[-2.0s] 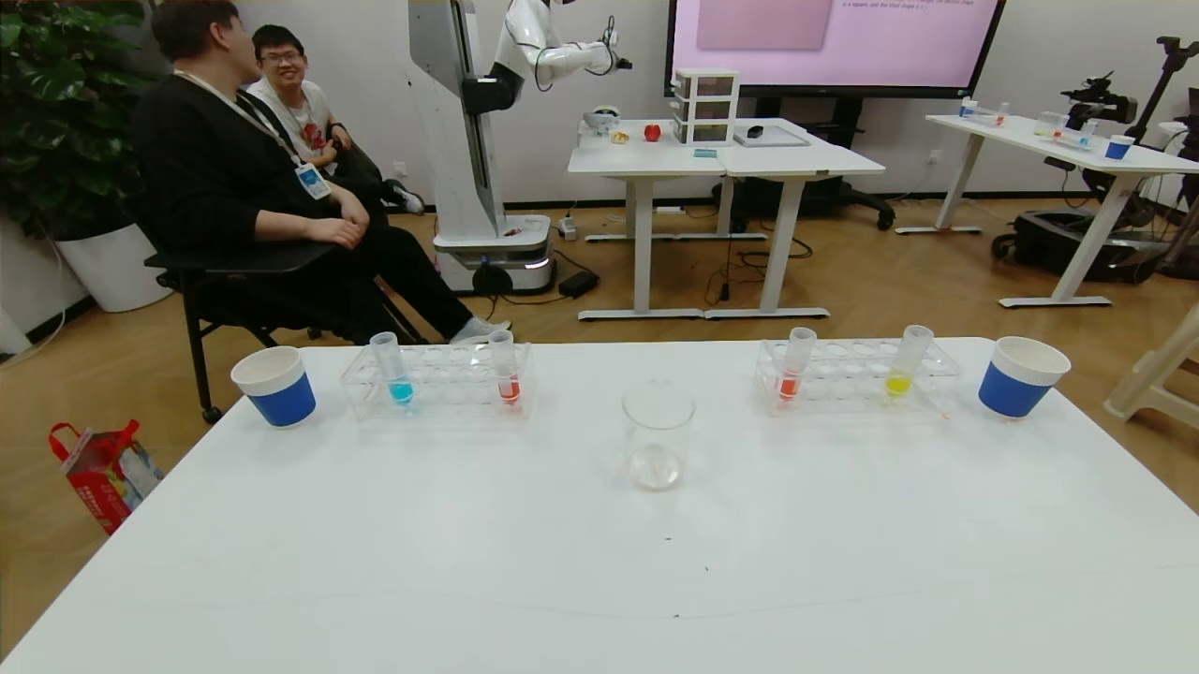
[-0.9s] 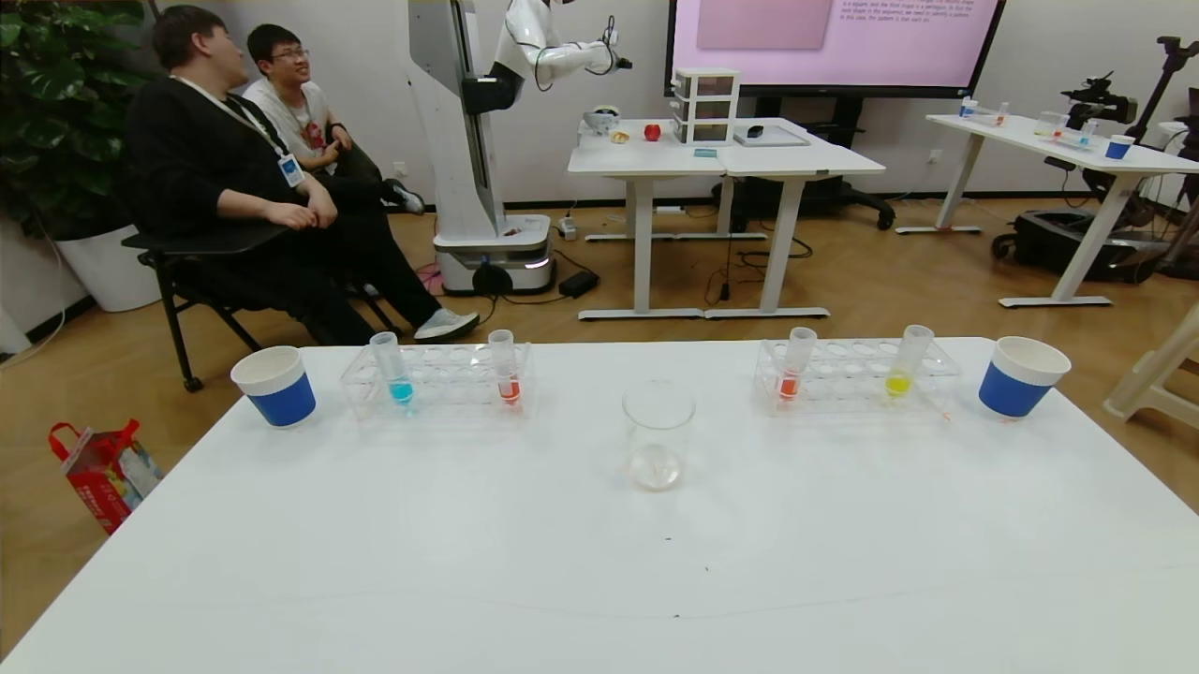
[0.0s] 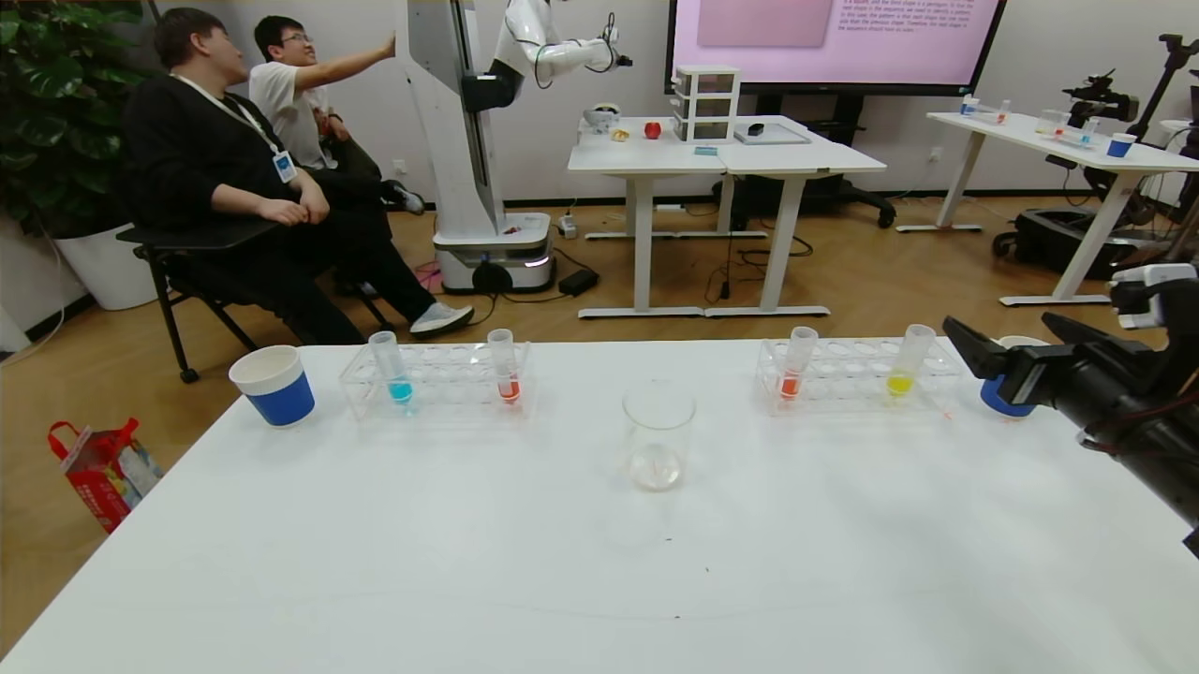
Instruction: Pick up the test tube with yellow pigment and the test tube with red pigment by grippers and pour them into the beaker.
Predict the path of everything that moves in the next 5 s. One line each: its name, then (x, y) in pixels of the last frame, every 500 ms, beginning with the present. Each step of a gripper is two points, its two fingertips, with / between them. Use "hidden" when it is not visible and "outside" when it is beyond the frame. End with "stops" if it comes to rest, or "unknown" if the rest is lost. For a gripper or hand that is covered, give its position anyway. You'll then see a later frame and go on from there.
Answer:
test tube with yellow pigment: (907, 367) (907, 367) (907, 367) (907, 367) (907, 367) (913, 359) (925, 333) (923, 303) (858, 286) (769, 282) (721, 299)
robot's right gripper: (956, 312)/(1047, 313) (915, 348)/(993, 347) (900, 341)/(974, 341) (881, 330)/(950, 328) (882, 325)/(941, 323) (906, 327)/(924, 326) (922, 294)/(940, 293) (930, 261)/(950, 259) (841, 234)/(860, 229) (741, 240)/(760, 226) (684, 293)/(699, 271)

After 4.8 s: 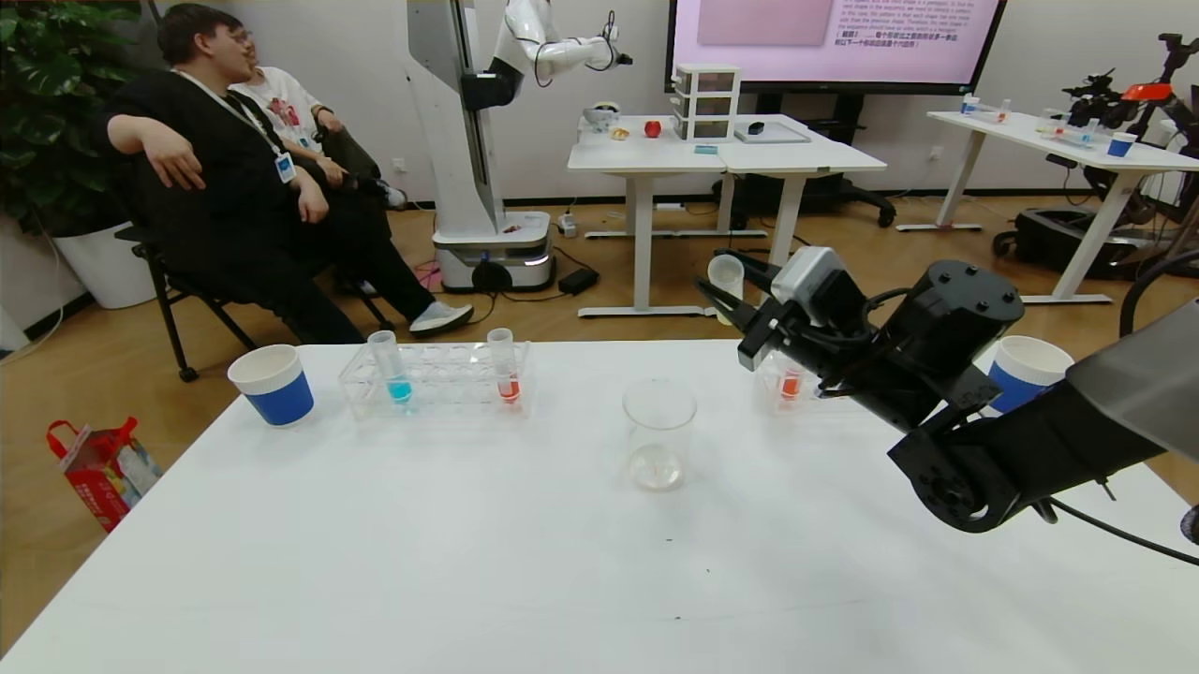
test tube with yellow pigment: (727, 292) (712, 309) (696, 325) (682, 341) (685, 349) (682, 324) (677, 324) (678, 319) (680, 314) (719, 304) (773, 291)
robot's right gripper: (700, 269)/(717, 250) (674, 308)/(687, 285) (662, 329)/(673, 306) (653, 342)/(661, 320) (656, 359)/(662, 338) (655, 331)/(660, 311) (650, 333)/(654, 315) (645, 342)/(646, 327) (647, 333)/(648, 318) (666, 280)/(673, 256) (751, 246)/(771, 228)

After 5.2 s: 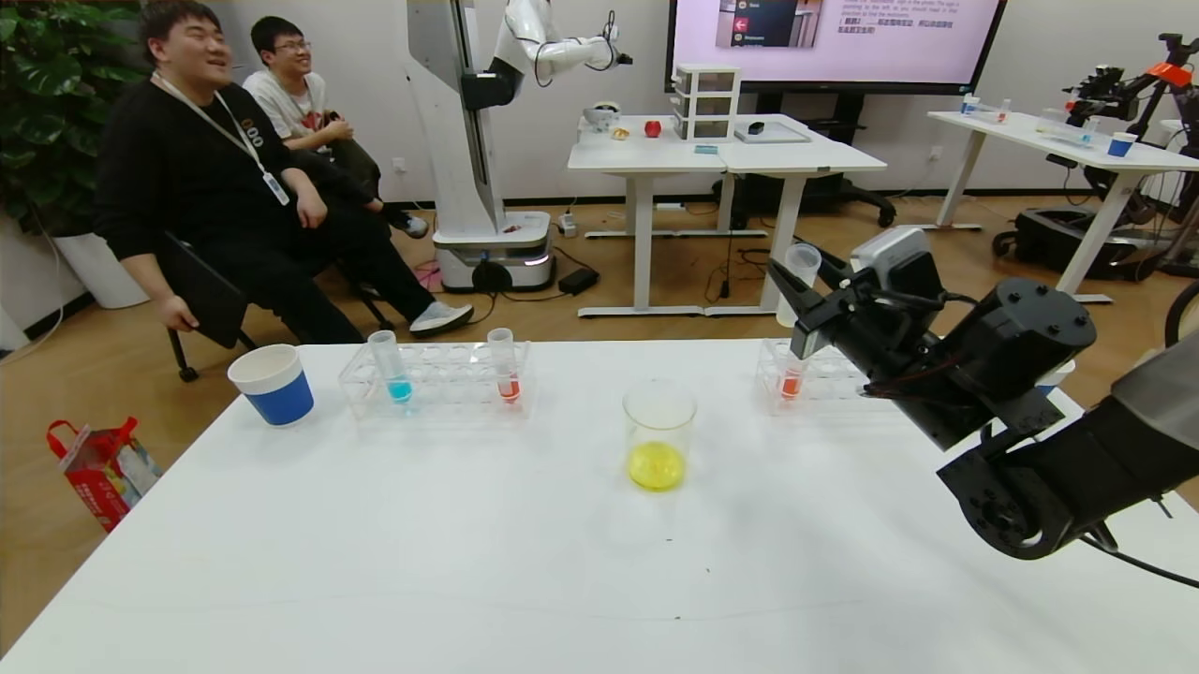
test tube with yellow pigment: (794, 286) (845, 333) (953, 335) (1072, 314) (1088, 317) (1064, 339) (1048, 359) (1034, 374) stops
robot's right gripper: (779, 253)/(801, 242) (824, 312)/(845, 306) (929, 285)/(950, 281) (1078, 263)/(1102, 263) (1080, 272)/(1102, 272) (1063, 299)/(1084, 300) (1051, 315)/(1072, 316) (1024, 309)/(1103, 312) (940, 272)/(1018, 271) (919, 216)/(1008, 214) (1169, 97)/outside

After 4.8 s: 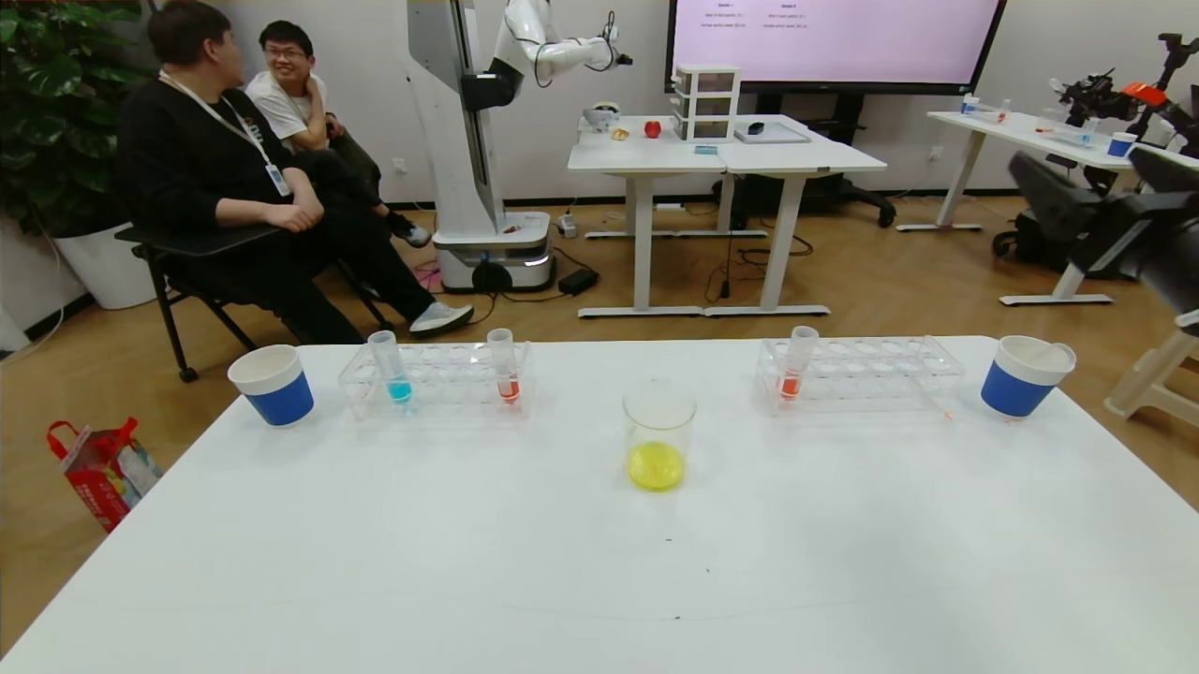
robot's left gripper: outside outside outside outside outside outside outside outside outside outside/(62, 493) (162, 333)/(285, 344)
robot's right gripper: (1030, 146)/(1140, 149) outside outside outside outside stops

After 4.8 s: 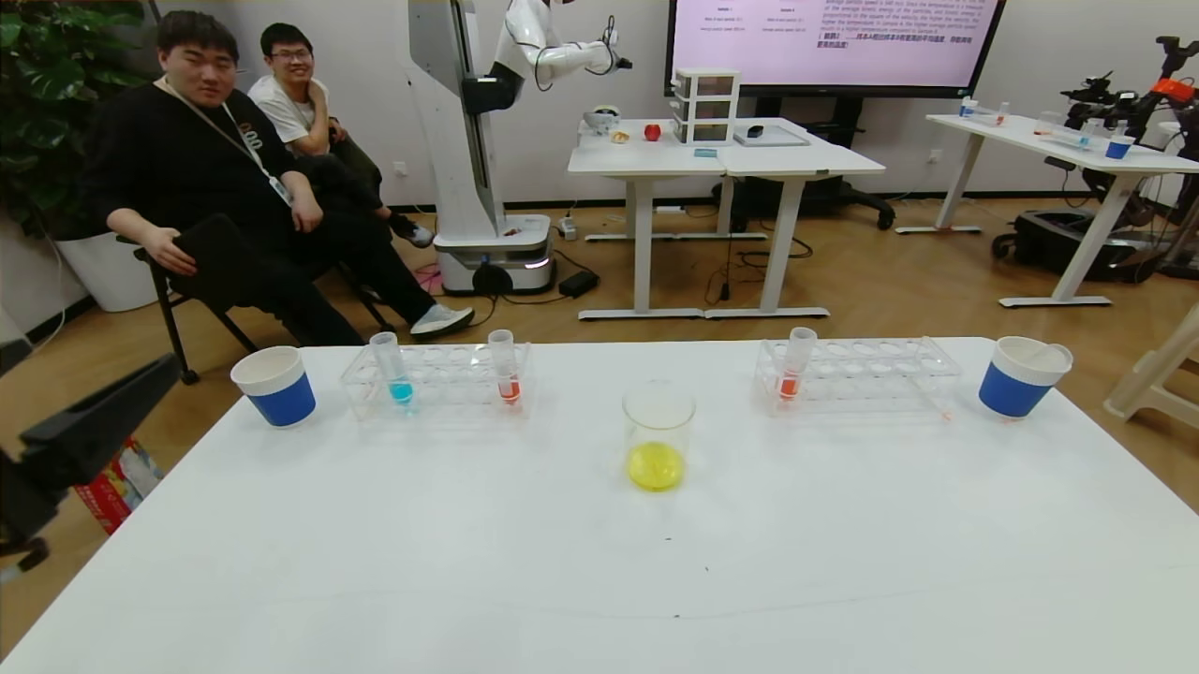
test tube with red pigment: (506, 369) (506, 369) (506, 369) (506, 369) (506, 369) (506, 369) (506, 368) (505, 362) (506, 334) (530, 310) (580, 320)
robot's left gripper: (51, 359)/(192, 371) (296, 332)/(403, 338) (411, 358)/(505, 359) (451, 369)/(536, 372) (472, 350)/(549, 351) (473, 348)/(549, 347) (501, 347)/(519, 346) (500, 341)/(520, 341) (492, 308)/(512, 308) (525, 276)/(546, 280) (588, 296)/(606, 308)

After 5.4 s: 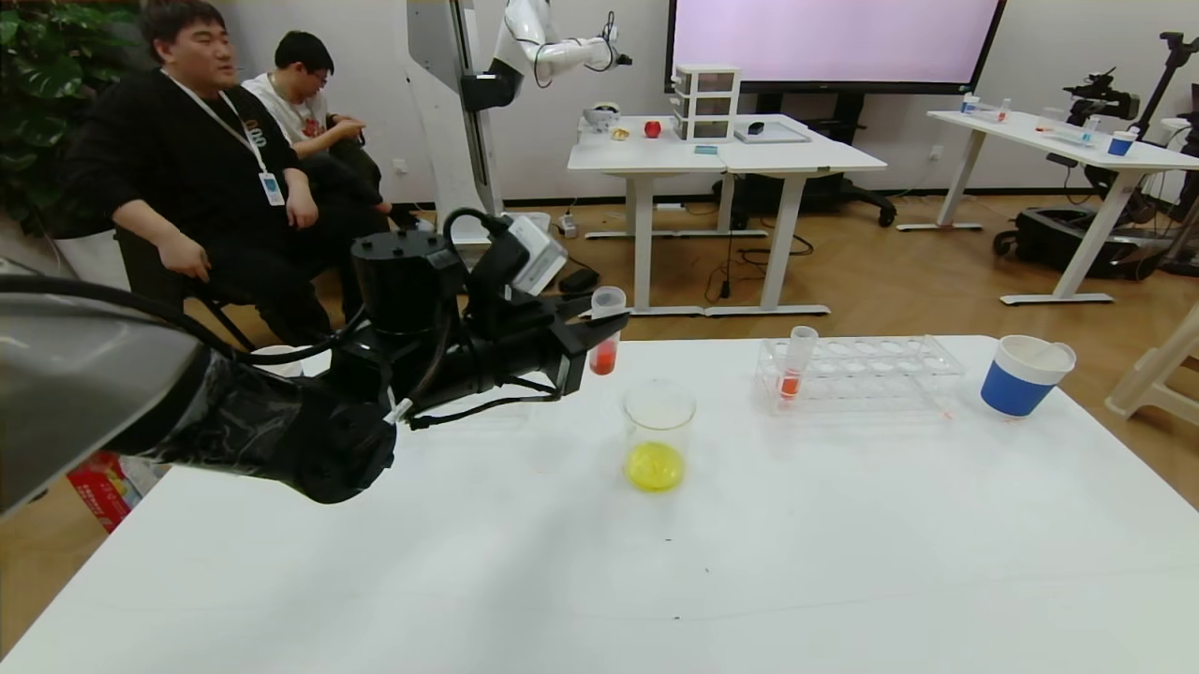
test tube with red pigment: (605, 331) (620, 293) (626, 313) (635, 325) (645, 337) (641, 332) (637, 326) (640, 324) (619, 318) (591, 311) (564, 304)
robot's left gripper: (614, 302)/(631, 318) (633, 272)/(646, 294) (649, 299)/(656, 324) (665, 314)/(668, 338) (673, 339)/(672, 361) (666, 336)/(664, 356) (664, 333)/(660, 351) (668, 338)/(662, 354) (672, 343)/(666, 358) (649, 305)/(651, 327) (555, 250)/(576, 260)

